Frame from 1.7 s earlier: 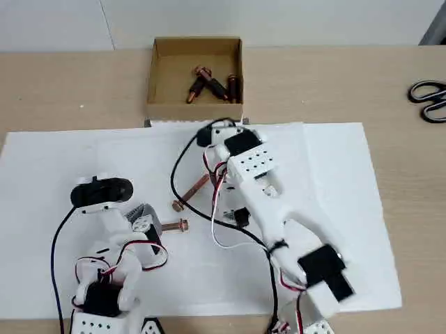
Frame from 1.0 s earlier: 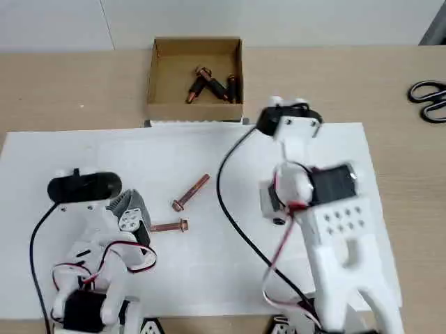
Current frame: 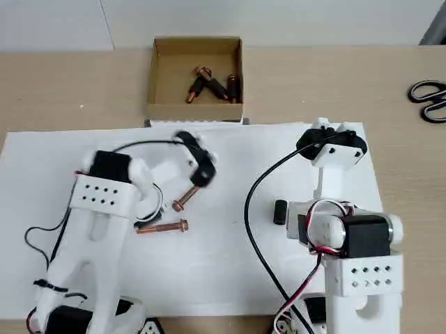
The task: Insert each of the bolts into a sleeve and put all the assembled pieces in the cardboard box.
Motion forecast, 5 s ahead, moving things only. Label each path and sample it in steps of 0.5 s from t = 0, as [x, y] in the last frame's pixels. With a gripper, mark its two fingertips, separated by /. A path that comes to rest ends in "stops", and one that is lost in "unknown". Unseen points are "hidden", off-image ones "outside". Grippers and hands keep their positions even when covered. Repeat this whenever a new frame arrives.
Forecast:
copper flange bolt: [162, 227] [162, 227] [162, 227] hidden hidden hidden hidden [164, 223] hidden hidden [151, 169]
left gripper: [139, 207]/[148, 220] [155, 213]/[157, 231] [165, 215]/[164, 235] [169, 214]/[167, 235] [171, 212]/[169, 237] [172, 203]/[170, 225] [170, 203]/[169, 220] [170, 213]/[170, 223] [172, 207]/[172, 215] [174, 189]/[174, 198] [162, 162]/[171, 167]
right gripper: [307, 223]/[322, 223] [307, 223]/[322, 223] [307, 223]/[322, 223] [306, 223]/[322, 223] [306, 223]/[321, 223] [306, 223]/[321, 223] [306, 223]/[321, 223] [306, 223]/[321, 223] [306, 223]/[322, 223] [307, 223]/[322, 223] [288, 220]/[305, 214]

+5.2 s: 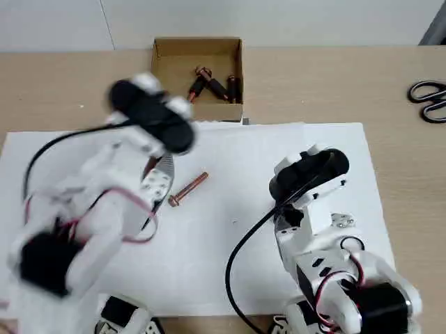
copper flange bolt: [151, 169] [149, 184] [171, 193] [185, 199] [188, 200] [194, 211] [200, 222] [208, 222] [217, 219] hidden [263, 202]
black sleeve: [293, 216] [251, 219] hidden hidden hidden hidden hidden hidden hidden hidden [264, 206]
left gripper: [157, 152]/[169, 154] [137, 171]/[154, 169] [157, 180]/[175, 177] [174, 186]/[191, 185] [178, 188]/[195, 189] [184, 198]/[199, 203] [190, 208]/[203, 217] [184, 207]/[196, 214] [175, 204]/[185, 207] [148, 198]/[156, 200] [147, 212]/[155, 212]
right gripper: [280, 219]/[298, 211] [243, 219]/[259, 211] [216, 235]/[231, 225] [213, 237]/[227, 226] [208, 239]/[223, 229] [207, 240]/[222, 229] [206, 240]/[221, 230] [212, 237]/[226, 227] [219, 233]/[233, 223] [242, 214]/[257, 207] [254, 208]/[272, 202]

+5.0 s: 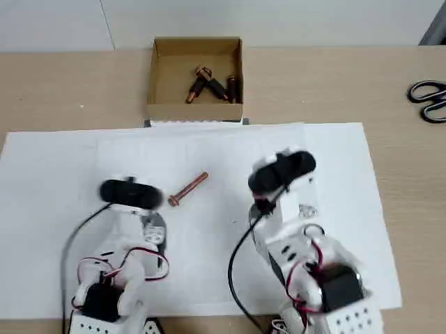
copper flange bolt: [263, 202] hidden hidden hidden hidden [215, 97] stops
black sleeve: [264, 206] hidden hidden hidden hidden [211, 99] stops
left gripper: [147, 212]/[155, 212] [144, 211]/[152, 212] [140, 211]/[148, 212] [139, 211]/[146, 212] stops
right gripper: [254, 208]/[272, 202] [235, 162]/[252, 156] [216, 115]/[232, 110] [214, 98]/[230, 93] [223, 100]/[239, 95] [237, 116]/[255, 112] [258, 153]/[279, 152] [280, 189]/[303, 191] [269, 195]/[295, 194] [258, 200]/[287, 198] [261, 202]/[288, 200]

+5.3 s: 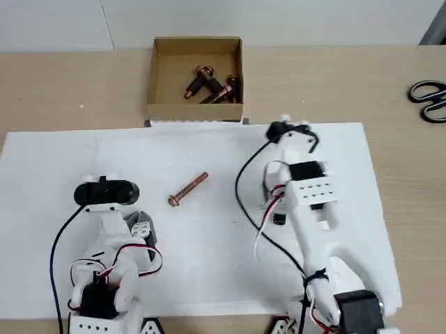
copper flange bolt: [187, 190] [187, 190] [187, 190] [183, 189] [177, 187] stops
black sleeve: [280, 212] [280, 212] [280, 212] [282, 212] [282, 208] [286, 216] [291, 215] [307, 214] [309, 214] [309, 216] [308, 225]
white paper sheet: [208, 216] [208, 216] [207, 216] [203, 214] [197, 212] stops
left gripper: [136, 211]/[144, 212] [136, 211]/[144, 212] [136, 211]/[144, 212] [136, 211]/[144, 212] [136, 210]/[144, 211] [126, 186]/[133, 186] [131, 166]/[140, 168] [158, 170]/[168, 179] [152, 183]/[165, 198] [163, 183]/[175, 196] [168, 188]/[175, 198]
right gripper: [269, 200]/[295, 199] [272, 202]/[298, 202] [269, 212]/[292, 211] [273, 212]/[290, 210] [273, 208]/[289, 205] [277, 214]/[294, 212] [282, 213]/[299, 212] [298, 210]/[314, 212] [300, 212]/[317, 213] [300, 213]/[317, 214] [299, 221]/[316, 223]

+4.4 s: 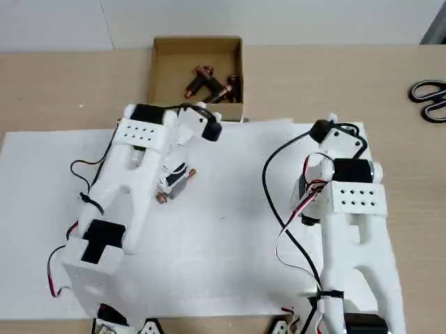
copper flange bolt: [176, 186] [177, 187] [179, 176] [174, 169] [161, 178] [151, 182] [148, 185] stops
black sleeve: [309, 214] [308, 224] [308, 229] [308, 228] [308, 228] [308, 228] [308, 228] [308, 228] [308, 226] [307, 223] [307, 221]
left gripper: [162, 182]/[175, 196] [167, 187]/[175, 198] [169, 180]/[176, 188] [166, 175]/[174, 180] [160, 184]/[167, 181] [155, 187]/[161, 177] [148, 189]/[159, 175] [127, 176]/[153, 177] [120, 162]/[147, 171] [124, 143]/[149, 150] [135, 136]/[155, 145]
right gripper: [300, 212]/[317, 213] [299, 220]/[316, 222] [299, 224]/[316, 226] [299, 224]/[316, 225] [299, 224]/[316, 225] [299, 224]/[316, 225] [299, 224]/[316, 225] [299, 224]/[316, 225] [299, 222]/[315, 224] [298, 220]/[315, 221] [298, 219]/[315, 220]

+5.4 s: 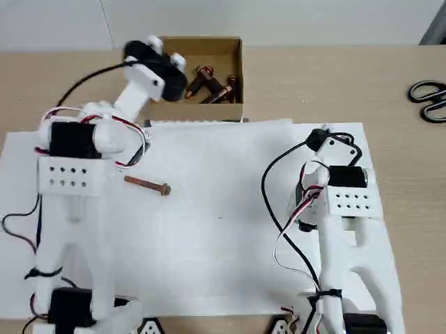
copper flange bolt: [148, 185] [148, 185] [148, 185] [148, 185] [148, 186] [154, 180] [160, 166] [163, 145] [167, 125] [173, 137] [183, 173]
black sleeve: [307, 221] [307, 225] [307, 225] [307, 225] [307, 225] [307, 225] [300, 221] [284, 212] [268, 203] [249, 208] [227, 221]
left gripper: [132, 137]/[148, 148] [137, 153]/[139, 172] [144, 170]/[143, 189] [151, 173]/[149, 192] [155, 180]/[154, 194] [162, 178]/[161, 188] [166, 163]/[168, 171] [164, 138]/[172, 144] [161, 114]/[176, 117] [165, 124]/[181, 125] [172, 157]/[187, 157]
right gripper: [298, 219]/[315, 220] [298, 221]/[314, 223] [298, 221]/[314, 223] [298, 221]/[314, 223] [298, 221]/[314, 223] [298, 221]/[314, 223] [291, 219]/[308, 219] [274, 213]/[292, 209] [257, 206]/[275, 200] [239, 213]/[257, 204] [220, 229]/[236, 218]

